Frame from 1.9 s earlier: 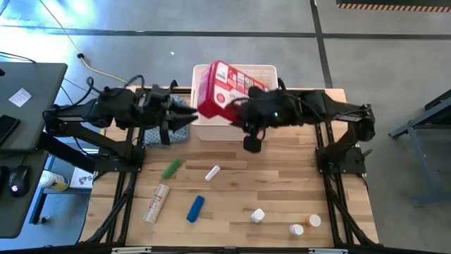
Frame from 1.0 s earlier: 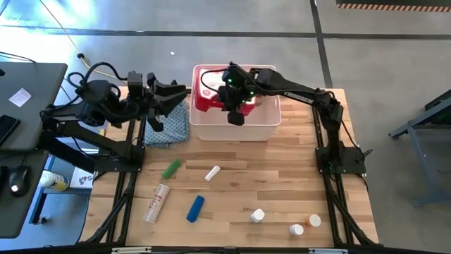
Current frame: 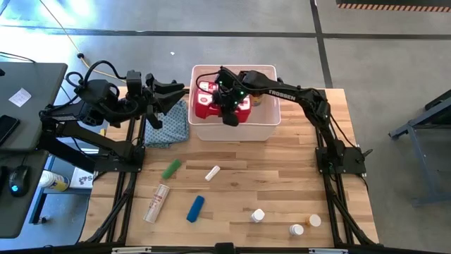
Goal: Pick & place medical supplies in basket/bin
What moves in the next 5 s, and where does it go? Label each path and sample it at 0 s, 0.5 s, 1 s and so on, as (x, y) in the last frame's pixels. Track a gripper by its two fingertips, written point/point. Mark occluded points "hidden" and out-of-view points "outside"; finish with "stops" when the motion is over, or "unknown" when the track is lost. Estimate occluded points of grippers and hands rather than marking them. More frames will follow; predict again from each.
robot's left gripper: (185, 85)/(186, 92) (185, 85)/(186, 92) (185, 85)/(186, 92) (185, 85)/(186, 92) (186, 87)/(187, 93) (186, 86)/(187, 93) (186, 86)/(187, 93) (186, 89)/(188, 96) (189, 119)/(193, 125) (162, 142)/(168, 147) (166, 157)/(171, 162)
robot's right gripper: (219, 114)/(219, 113) (219, 113)/(219, 111) (219, 112)/(219, 110) (217, 112)/(218, 111) (217, 118)/(217, 116) (215, 115)/(215, 111) (213, 114)/(214, 106) (217, 98)/(220, 90) (248, 103)/(252, 96) (262, 124)/(266, 115) (278, 153)/(281, 142)

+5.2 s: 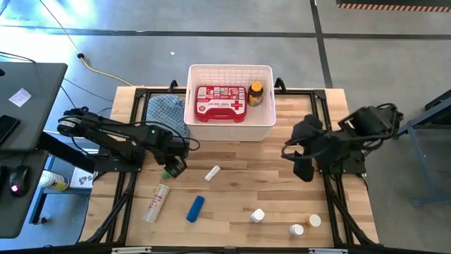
green bandage roll: (171, 169) (171, 169) (171, 169) (170, 171) (171, 173) (178, 177) (188, 172) (206, 139) (218, 119) (220, 115) (223, 114)
robot's left gripper: (168, 164)/(173, 169) (164, 166)/(171, 172) (166, 164)/(174, 171) (170, 164)/(175, 169) (169, 167)/(175, 172) (177, 173)/(183, 176) (188, 176)/(190, 179) (214, 162)/(214, 167) (215, 95)/(217, 99) (219, 96)/(223, 98) (221, 109)/(224, 111)
robot's right gripper: (282, 155)/(285, 144) (280, 145)/(285, 135) (277, 134)/(283, 126) (273, 143)/(280, 136) (278, 152)/(283, 141) (288, 147)/(291, 136) (294, 134)/(298, 124) (293, 132)/(298, 123) (289, 127)/(295, 120) (283, 127)/(289, 118) (305, 98)/(312, 89)

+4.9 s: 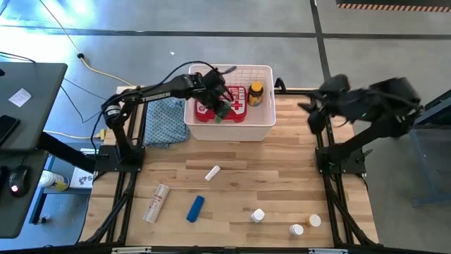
robot's left gripper: (222, 107)/(225, 110) (222, 117)/(223, 121) (217, 117)/(218, 121) (215, 119)/(217, 124) (210, 118)/(212, 124) (222, 96)/(225, 102) (221, 115)/(225, 121) (221, 140)/(226, 146) (211, 153)/(217, 159) (203, 163)/(209, 168) (213, 165)/(222, 172)
robot's right gripper: (299, 103)/(305, 94) (322, 85)/(330, 78) (318, 85)/(326, 78) (313, 86)/(321, 80) (313, 85)/(321, 79) (314, 87)/(321, 81) (316, 90)/(323, 82) (313, 101)/(318, 93) (306, 104)/(311, 97) (290, 118)/(296, 111) (293, 125)/(296, 116)

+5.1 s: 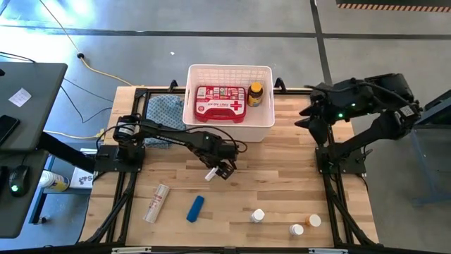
white gauze roll: (212, 173) (212, 173) (212, 175) (217, 178) (233, 162) (231, 126) hidden hidden (214, 119) stops
robot's left gripper: (212, 165)/(222, 173) (211, 168)/(221, 175) (211, 172)/(216, 176) (216, 180)/(219, 182) (239, 156)/(241, 160) (232, 107)/(234, 111) (224, 103)/(225, 107) (221, 110)/(221, 114) (216, 120)/(216, 123) stops
robot's right gripper: (295, 124)/(298, 115) (311, 115)/(313, 106) (327, 106)/(329, 96) (332, 105)/(333, 95) (332, 107)/(333, 96) (332, 92)/(337, 83) (324, 84)/(331, 78) (308, 88)/(316, 82) (307, 90)/(315, 84) (314, 91)/(321, 84) (321, 89)/(327, 82)

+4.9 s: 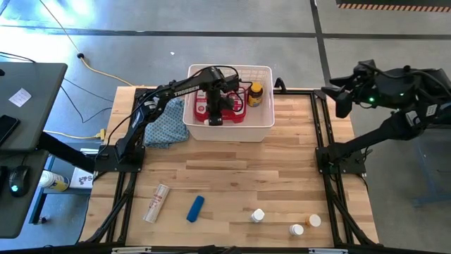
robot's left gripper: (215, 122)/(215, 125) (214, 119)/(216, 126) (217, 107)/(220, 116) (213, 97)/(217, 104) (211, 109)/(215, 113) (213, 140)/(215, 144) (209, 143)/(209, 149) (195, 157)/(195, 163) (196, 156)/(196, 161) (204, 152)/(206, 156) (213, 150)/(215, 154)
robot's right gripper: (320, 89)/(327, 82) (321, 89)/(327, 82) (321, 90)/(327, 83) (316, 99)/(321, 91) (297, 125)/(300, 115) (282, 151)/(283, 139) (255, 172)/(258, 161) (253, 195)/(258, 186) (255, 198)/(261, 188) (252, 204)/(255, 192) (252, 207)/(251, 194)

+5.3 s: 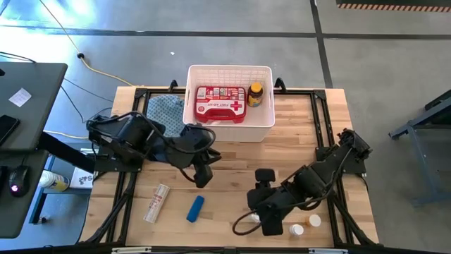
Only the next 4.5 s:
robot's left gripper: (219, 154)/(221, 158) (213, 164)/(214, 169) (205, 171)/(205, 177) (207, 170)/(207, 175) stops
robot's right gripper: (253, 212)/(251, 199) (249, 223)/(250, 211) (255, 235)/(257, 223) (261, 223)/(262, 207) (259, 224)/(257, 209) (260, 224)/(258, 209) (258, 221)/(257, 207) (258, 220)/(257, 206) (257, 219)/(257, 206) (255, 220)/(255, 210)

